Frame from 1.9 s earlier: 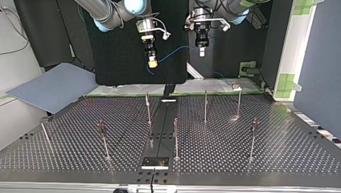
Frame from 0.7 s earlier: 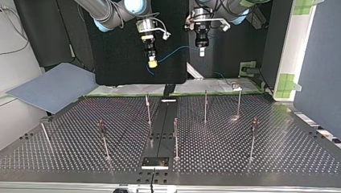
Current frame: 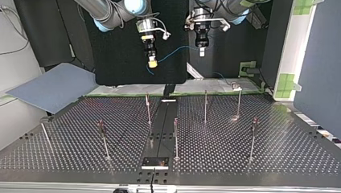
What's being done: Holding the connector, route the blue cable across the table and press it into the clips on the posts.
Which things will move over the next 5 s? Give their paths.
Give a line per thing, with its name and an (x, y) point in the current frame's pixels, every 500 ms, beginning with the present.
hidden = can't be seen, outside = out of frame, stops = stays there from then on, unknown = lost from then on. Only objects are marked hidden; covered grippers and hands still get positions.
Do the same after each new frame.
yellow connector: (153, 64) (153, 64) (153, 64) (153, 64) (153, 64) (153, 64) (153, 64) (153, 64) (156, 58) (156, 57) (160, 65)
robot's left gripper: (201, 55) (201, 55) (201, 55) (201, 55) (201, 55) (201, 55) (201, 54) (202, 54) (202, 54) (202, 54) (202, 62)
robot's right gripper: (153, 64) (153, 64) (153, 64) (153, 64) (153, 64) (153, 64) (153, 64) (153, 64) (156, 58) (156, 55) (160, 64)

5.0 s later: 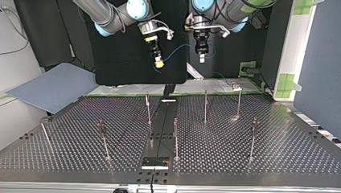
blue cable: (192, 47) (198, 59) (203, 60) (208, 60) (211, 61) (214, 63) (220, 69) (229, 83) (239, 96) (247, 105) (254, 106)
yellow connector: (159, 64) (165, 76) (169, 85) (175, 88) (180, 90) (186, 93) (190, 97) (193, 102) (196, 108) (201, 113) (203, 117)
robot's left gripper: (201, 61) (209, 73) (220, 71) (224, 70) (221, 67) (214, 63) (229, 74) (240, 84) (248, 102) (261, 112) (279, 120)
robot's right gripper: (160, 63) (166, 75) (170, 84) (176, 88) (182, 94) (187, 95) (190, 96) (195, 100) (196, 105) (200, 108) (204, 113)

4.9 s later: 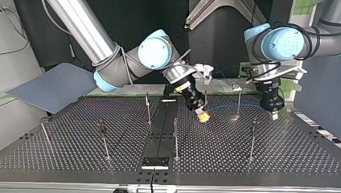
blue cable: (254, 106) (254, 107) (255, 113) (254, 117) (255, 121) (258, 124) (254, 121) (251, 118) (249, 116) stops
yellow connector: (204, 117) (202, 118) (201, 124) (194, 130) (190, 132) stops
robot's left gripper: (276, 118) (277, 126) (277, 134) (282, 139) (281, 145) (300, 140) (285, 129) (274, 108) (261, 99) (256, 93) (257, 107)
robot's right gripper: (204, 113) (203, 115) (204, 121) (194, 128) stops

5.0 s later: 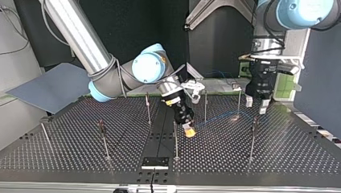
robot's left gripper: (256, 108) (251, 111) (254, 99) (251, 96) stops

